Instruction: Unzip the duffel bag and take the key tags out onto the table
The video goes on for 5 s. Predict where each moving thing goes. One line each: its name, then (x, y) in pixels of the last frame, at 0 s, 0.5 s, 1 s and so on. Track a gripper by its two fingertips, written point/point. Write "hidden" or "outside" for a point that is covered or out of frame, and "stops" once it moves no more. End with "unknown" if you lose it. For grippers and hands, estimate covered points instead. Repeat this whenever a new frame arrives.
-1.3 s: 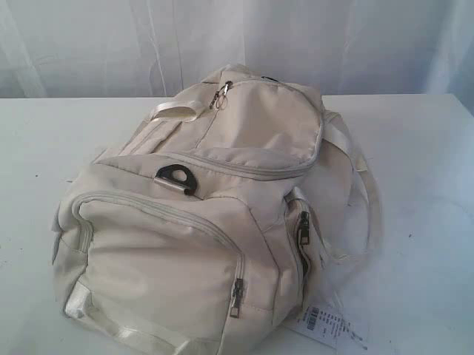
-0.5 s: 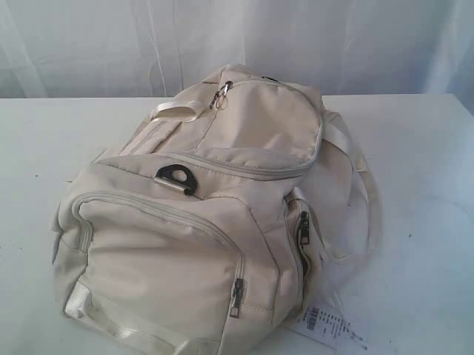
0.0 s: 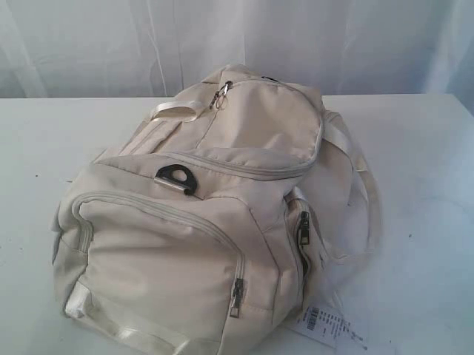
robot's left gripper: outside outside outside outside (4, 215)/(7, 217) (103, 212)/(105, 214) (136, 182)/(138, 184) (134, 165)/(136, 167) (134, 166)/(136, 167) (135, 169)/(137, 170) (138, 174)/(140, 176)
robot's right gripper: outside outside outside outside outside outside outside outside outside outside (301, 59)/(301, 59)

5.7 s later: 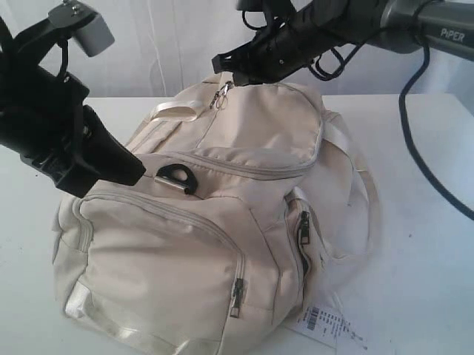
cream duffel bag: (207, 214) (207, 214) (207, 214) (195, 211) (174, 213) (169, 214) (171, 216) (186, 222) (190, 225) stops
robot's left gripper: (138, 174)/(140, 176) (114, 192)/(116, 194) (124, 181)/(145, 222) (89, 230)/(93, 239) (24, 189)/(30, 198) (7, 161)/(42, 195) (7, 150)/(45, 183) (9, 152)/(49, 184) (14, 154)/(53, 185) stops
robot's right gripper: (233, 83)/(236, 83) (240, 95)/(275, 86) (268, 119)/(305, 108) (266, 100)/(307, 92) (256, 100)/(294, 93) (273, 151)/(277, 150) (290, 150)/(292, 149) (313, 164)/(316, 164) (299, 126)/(333, 111) (249, 145)/(253, 111) (265, 143)/(266, 128)

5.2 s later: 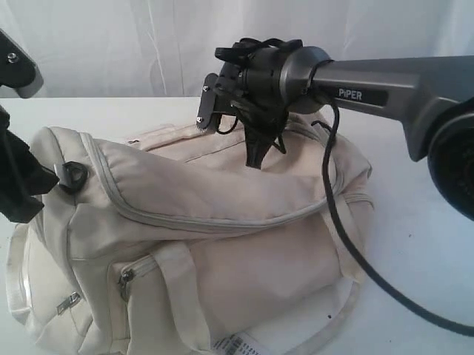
robot's left gripper: (16, 152)/(56, 182) (17, 152)/(57, 181) (18, 152)/(58, 182) (18, 152)/(58, 182) (18, 152)/(58, 182) (18, 152)/(58, 182) (20, 152)/(59, 181) (33, 147)/(74, 173) (35, 147)/(76, 173) stops
robot's right gripper: (272, 128)/(272, 126) (269, 105)/(270, 103) (269, 97)/(270, 96) (288, 95)/(289, 93) (304, 93)/(306, 91) (334, 116)/(335, 114) (367, 147)/(368, 146) (384, 192)/(385, 191) (368, 236)/(369, 235) (331, 257)/(332, 256) (295, 270)/(296, 269)

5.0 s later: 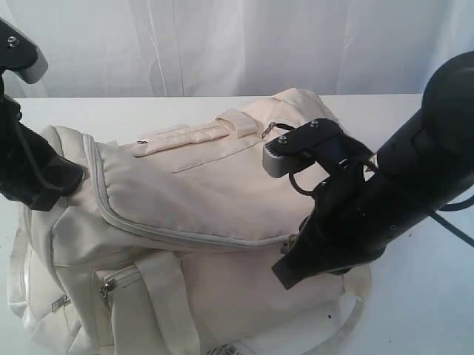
robot's left gripper: (37, 148)/(78, 173) (37, 148)/(78, 173) (37, 148)/(78, 173) (36, 151)/(76, 176) (22, 162)/(62, 190) outside/(6, 170) outside outside outside (39, 152)/(42, 155) (2, 140)/(5, 142)
robot's right gripper: (295, 270)/(296, 269) (251, 272)/(252, 271) (207, 282)/(208, 281) (159, 260)/(160, 259) (125, 245)/(127, 244) (101, 238)/(102, 237) (86, 197)/(88, 197) (71, 180)/(73, 180) (72, 183)/(74, 183) (97, 215)/(98, 214) (98, 225)/(117, 209)

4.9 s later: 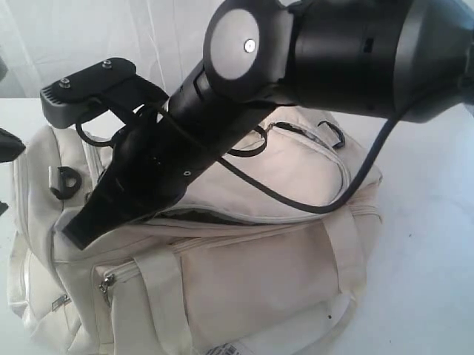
robot's left gripper: (13, 146)/(16, 149) outside/(2, 137) (85, 189)/(87, 191) (93, 173)/(108, 182) (85, 177)/(127, 197) (104, 200)/(121, 208) (99, 187)/(110, 193) (90, 196)/(103, 241) (102, 207)/(105, 244) (105, 210)/(105, 216) (95, 195)/(96, 201)
robot's right gripper: (102, 221)/(108, 216) (132, 176)/(162, 133) (181, 201)/(202, 153) (182, 208)/(208, 157) (181, 208)/(209, 158) (181, 209)/(210, 159) (181, 209)/(210, 159) (182, 210)/(211, 160) stops

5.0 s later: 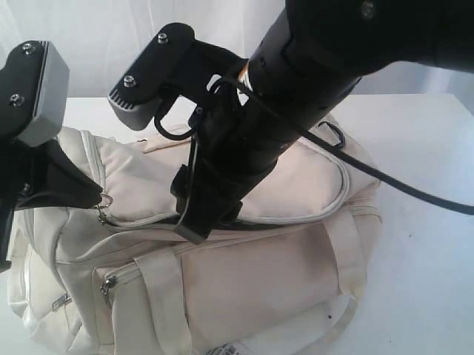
robot's left gripper: (95, 195)/(96, 201) (87, 178)/(89, 183) (78, 166)/(81, 171) (78, 152)/(81, 156) (90, 118)/(93, 122) (49, 98)/(53, 102) (40, 77)/(62, 93) (82, 81)/(112, 120) (144, 154)/(150, 207) (167, 171)/(168, 229) (182, 166)/(190, 220)
robot's right gripper: (184, 212)/(213, 162) (183, 244)/(203, 193) (195, 231)/(198, 223) (202, 239)/(203, 237) (205, 244)/(205, 242) (202, 241)/(203, 239) (205, 245)/(206, 243) (195, 255)/(215, 213) (232, 189)/(262, 141) (251, 175)/(283, 129) (254, 178)/(287, 132)

